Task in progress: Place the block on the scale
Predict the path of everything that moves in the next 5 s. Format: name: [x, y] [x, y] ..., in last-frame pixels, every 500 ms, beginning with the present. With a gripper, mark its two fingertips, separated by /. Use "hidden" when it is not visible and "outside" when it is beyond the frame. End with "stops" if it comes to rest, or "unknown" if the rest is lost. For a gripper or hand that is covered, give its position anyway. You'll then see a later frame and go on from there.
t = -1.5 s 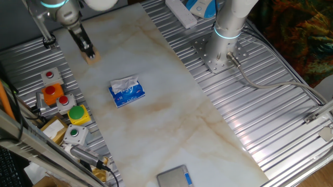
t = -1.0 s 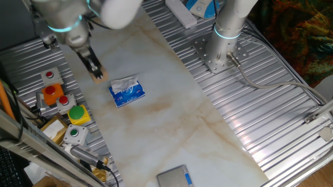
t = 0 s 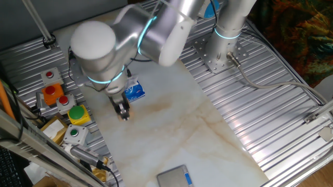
wooden block: [124, 112] [123, 117] [123, 121] [122, 123] [123, 122] [120, 121] [120, 122] [120, 122] [120, 122] [128, 129] [145, 137]
gripper: [126, 115]/[121, 103] [123, 126]/[119, 112] [125, 124]/[120, 111] [125, 123]/[121, 110] [124, 125]/[119, 112] [126, 123]/[119, 112] [127, 123]/[118, 112] [127, 123]/[118, 113] [127, 123]/[118, 113] [135, 130]/[126, 119] [153, 142]/[145, 130]

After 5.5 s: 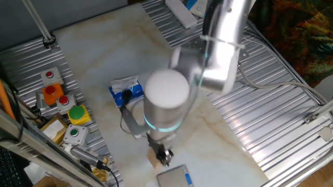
wooden block: [156, 158] [163, 167] [165, 173] [165, 176] [166, 177] [166, 177] [166, 177] [165, 178] [168, 178] [171, 179] [173, 180]
gripper: [163, 161]/[155, 148] [169, 172]/[162, 158] [169, 177]/[163, 163] [170, 179]/[164, 165] [170, 179]/[164, 165] [170, 179]/[163, 165] [170, 179]/[163, 166] [171, 179]/[162, 166] [172, 178]/[163, 165] [176, 180]/[169, 166] [182, 186]/[175, 173]

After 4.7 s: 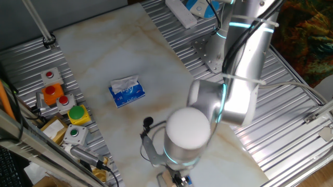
gripper: [180, 184]/[173, 170] [182, 185]/[175, 171] [180, 186]/[173, 172] outside/[173, 173] [179, 186]/[173, 173] outside/[172, 173] outside/[170, 174] outside/[170, 174] outside/[169, 172] outside/[168, 168] [177, 182]/[165, 162]

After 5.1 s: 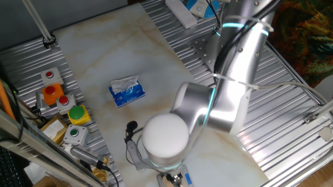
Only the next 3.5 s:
gripper: [176, 180]/[164, 160] [170, 171]/[161, 157] [165, 169]/[157, 156] [160, 154]/[154, 145] [160, 154]/[157, 149] [159, 151]/[159, 151] [166, 147]/[166, 147] [177, 146]/[177, 146]

